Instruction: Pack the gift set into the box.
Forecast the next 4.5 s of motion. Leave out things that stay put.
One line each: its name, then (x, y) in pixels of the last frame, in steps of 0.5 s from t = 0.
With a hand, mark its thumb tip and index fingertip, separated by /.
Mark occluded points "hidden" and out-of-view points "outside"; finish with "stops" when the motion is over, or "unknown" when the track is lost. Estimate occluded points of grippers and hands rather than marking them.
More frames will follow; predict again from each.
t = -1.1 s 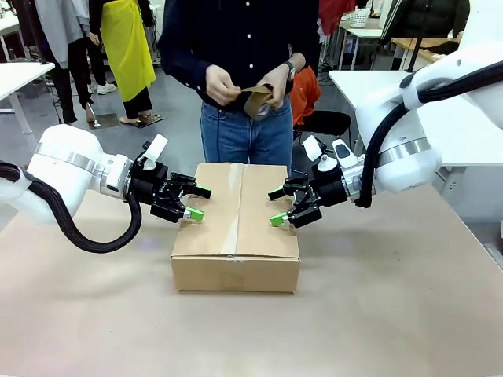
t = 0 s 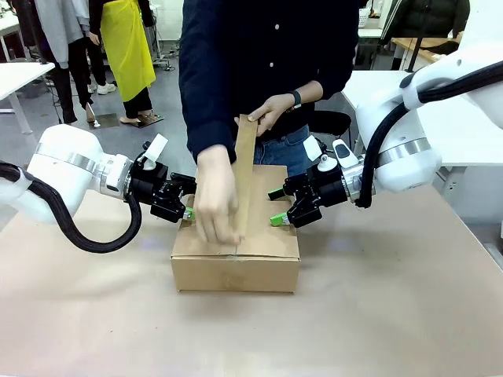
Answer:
brown packing tape strip: (244, 177) (242, 189) (240, 200) (239, 205) (239, 210) (239, 214) (238, 218) (237, 221) stops
hand on the left: (239, 232)/(235, 243) (241, 253)/(234, 262) (242, 273)/(233, 281) (249, 255)/(238, 275) (258, 227)/(244, 262) (262, 198)/(249, 240) (262, 170)/(251, 207) (261, 141)/(253, 174) (258, 142)/(251, 160) (250, 132)/(245, 146)
hand on the right: (250, 119)/(237, 120) (248, 127)/(235, 127) (246, 135)/(233, 134) (245, 139)/(233, 138) (245, 142)/(234, 141) (246, 144)/(238, 145) (249, 145)/(245, 151) (252, 145)/(252, 157) (262, 154)/(266, 164) (268, 162)/(274, 172)

